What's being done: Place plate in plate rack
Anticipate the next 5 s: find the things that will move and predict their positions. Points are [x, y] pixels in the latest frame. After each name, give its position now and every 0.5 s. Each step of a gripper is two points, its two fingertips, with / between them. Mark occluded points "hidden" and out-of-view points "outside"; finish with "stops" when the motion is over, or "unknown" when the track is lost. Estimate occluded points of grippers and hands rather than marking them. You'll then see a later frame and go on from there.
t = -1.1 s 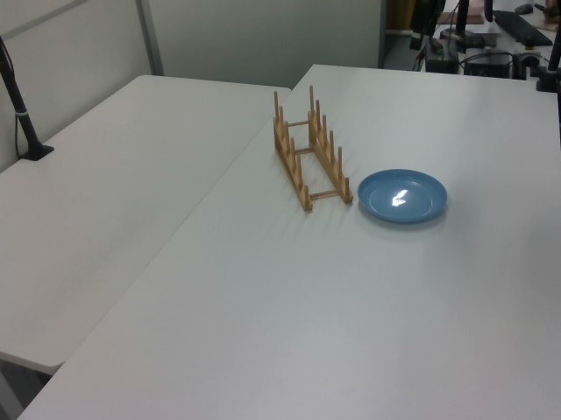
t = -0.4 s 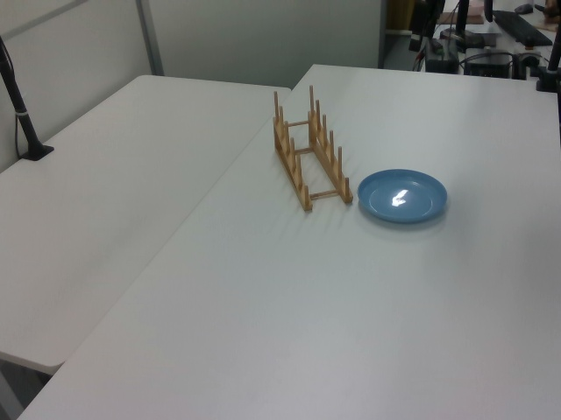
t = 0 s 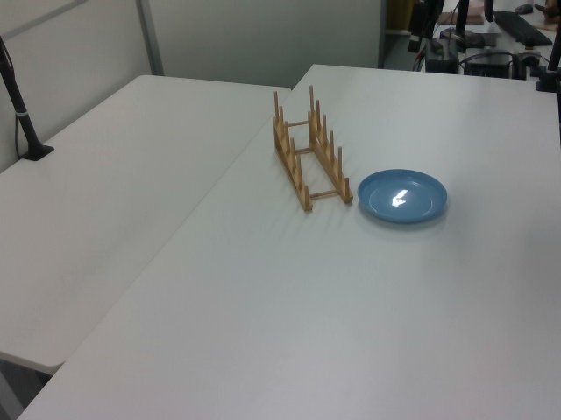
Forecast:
blue plate: [402, 196] [402, 196] [402, 196] [402, 196] [402, 196] [402, 196] [402, 196] [394, 192] [382, 186] [358, 121] [334, 64]
wooden plate rack: [309, 154] [309, 154] [309, 154] [309, 154] [309, 154] [309, 154] [309, 154] [308, 154] [305, 154] [299, 154] [298, 154]
gripper: [426, 38]/[413, 52] [426, 40]/[413, 53] [426, 39]/[413, 54] [434, 57]/[436, 75] [430, 92]/[428, 111] [408, 146]/[398, 165] [405, 166]/[394, 182] [401, 176]/[397, 182] [395, 164]/[392, 167] [375, 93]/[374, 94] [359, 32]/[358, 33]

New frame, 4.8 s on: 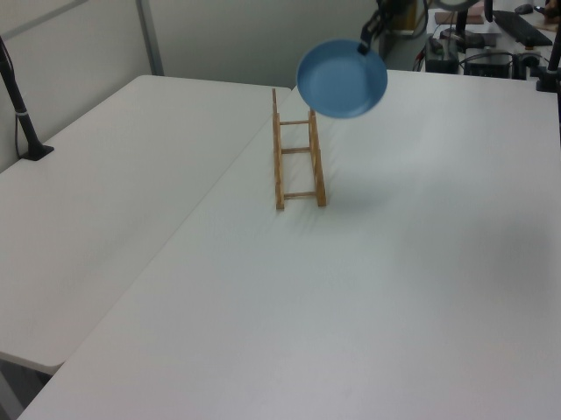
blue plate: [342, 79] [321, 36] [305, 45] [298, 78] [296, 95] [296, 110] [297, 122] stops
gripper: [363, 50]/[362, 51] [351, 5]/[350, 6] [335, 9]/[333, 10] [324, 49]/[323, 50] [323, 63]/[322, 64] [321, 76]/[320, 78] [324, 77]/[315, 88] [333, 54]/[305, 77] [363, 30]/[328, 42] [417, 48]/[382, 62] [440, 32]/[418, 46]

